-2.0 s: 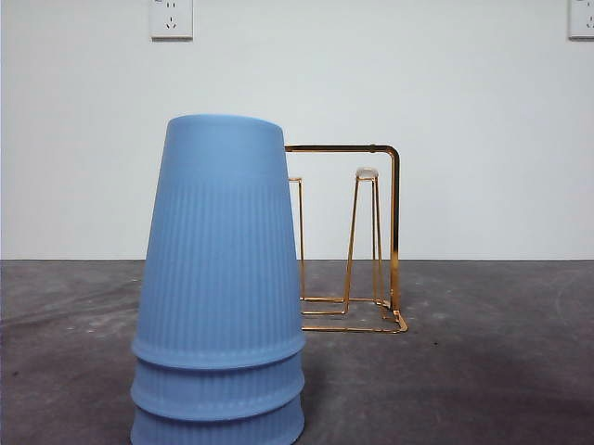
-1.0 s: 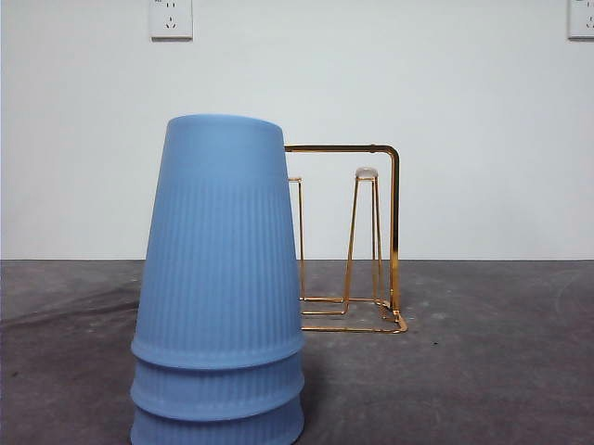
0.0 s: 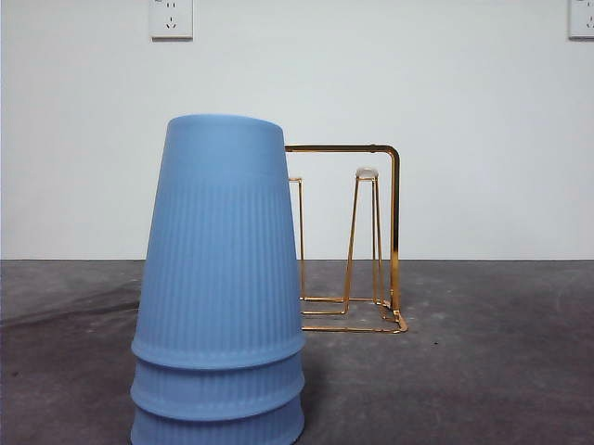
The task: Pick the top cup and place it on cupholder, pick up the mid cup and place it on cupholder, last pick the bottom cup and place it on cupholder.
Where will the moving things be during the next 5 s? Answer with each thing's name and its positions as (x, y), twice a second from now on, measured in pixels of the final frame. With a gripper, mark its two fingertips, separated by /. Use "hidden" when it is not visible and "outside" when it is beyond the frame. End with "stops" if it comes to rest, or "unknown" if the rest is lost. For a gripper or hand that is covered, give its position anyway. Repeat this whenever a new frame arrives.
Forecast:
blue ribbed cup: (221, 248) (221, 248) (221, 248) (221, 248) (221, 248) (221, 248) (222, 249) (226, 235) (222, 175) (188, 105) (185, 85)
blue ribbed cup: (220, 297) (220, 297) (220, 297) (220, 297) (220, 297) (220, 297) (221, 297) (226, 298) (222, 296) (196, 277) (194, 283)
blue ribbed cup: (219, 337) (219, 337) (219, 337) (219, 337) (219, 337) (219, 337) (219, 337) (224, 338) (223, 337) (205, 323) (203, 327)
right gripper: outside outside (190, 0)/(321, 48) (148, 38)/(295, 113) (133, 113)/(289, 160) (144, 148)/(280, 175) (161, 151)/(274, 171) (170, 139)/(277, 158) (167, 82)/(275, 110) (140, 13)/(247, 54) (135, 4)/(238, 50)

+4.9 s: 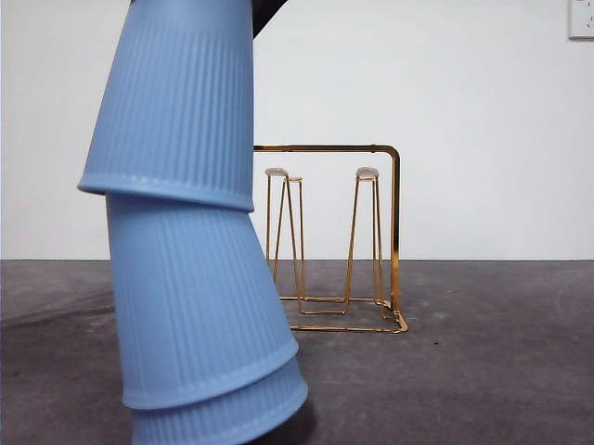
blue ribbed cup: (179, 95) (208, 46) (281, 18) (387, 52) (381, 108) (364, 178) (363, 220) (362, 228) stops
blue ribbed cup: (189, 280) (210, 294) (223, 302) stops
blue ribbed cup: (200, 324) (214, 335) (223, 341) stops
left gripper: outside outside outside outside outside outside outside outside (141, 24)/(200, 0) (171, 90)/(239, 65) (196, 186)/(272, 168)
right gripper: (135, 4)/(238, 50) outside outside (365, 19)/(434, 15) (349, 55)/(417, 53) (334, 131)/(395, 129) (324, 168)/(394, 171) (348, 74)/(426, 89) outside outside outside

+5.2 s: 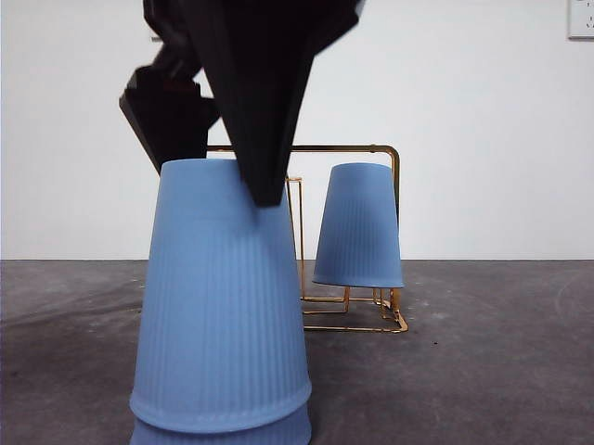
blue ribbed cup: (222, 302) (221, 301) (228, 247) (238, 162) (209, 52) (180, 0) (183, 24) (174, 73) (182, 119) (187, 167) (191, 210)
left gripper: (193, 217)/(268, 205) (195, 222)/(253, 217) (200, 179)/(254, 168) (207, 110)/(267, 87) (192, 39)/(254, 6) outside (135, 0)/(192, 0) (135, 30)/(193, 31) (147, 79)/(204, 83) (159, 129)/(215, 137) (159, 156)/(223, 165)

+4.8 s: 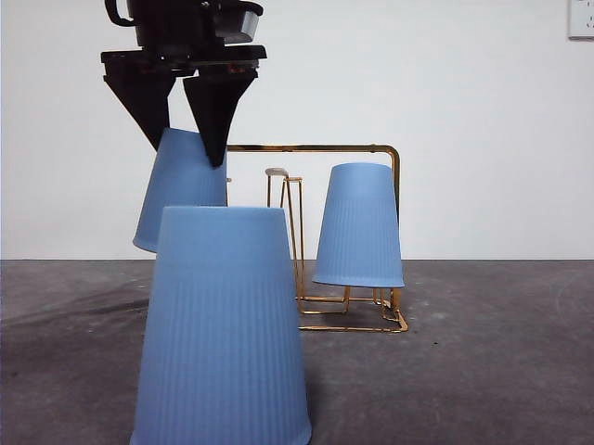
blue ribbed cup: (359, 228) (362, 228) (362, 228) (362, 228) (362, 228) (362, 228) (362, 228) (362, 228) (364, 228) (367, 227) (373, 229)
blue ribbed cup: (184, 196) (200, 226) (200, 226) (200, 226) (197, 226) (200, 226) (200, 226) (198, 226) stops
blue ribbed cup: (222, 341) (222, 341) (222, 341) (222, 341) (222, 341) (222, 341) (225, 154) (282, 89) (287, 143) (277, 213) (274, 229)
left gripper: (162, 158)/(216, 167) (157, 155)/(231, 163) outside outside outside outside outside outside outside outside outside
right gripper: outside outside outside outside (172, 90)/(320, 133) (128, 258)/(293, 266) (159, 107)/(278, 102) (238, 51)/(323, 50) (249, 111)/(318, 103) (236, 158)/(314, 153) (309, 13)/(398, 20)

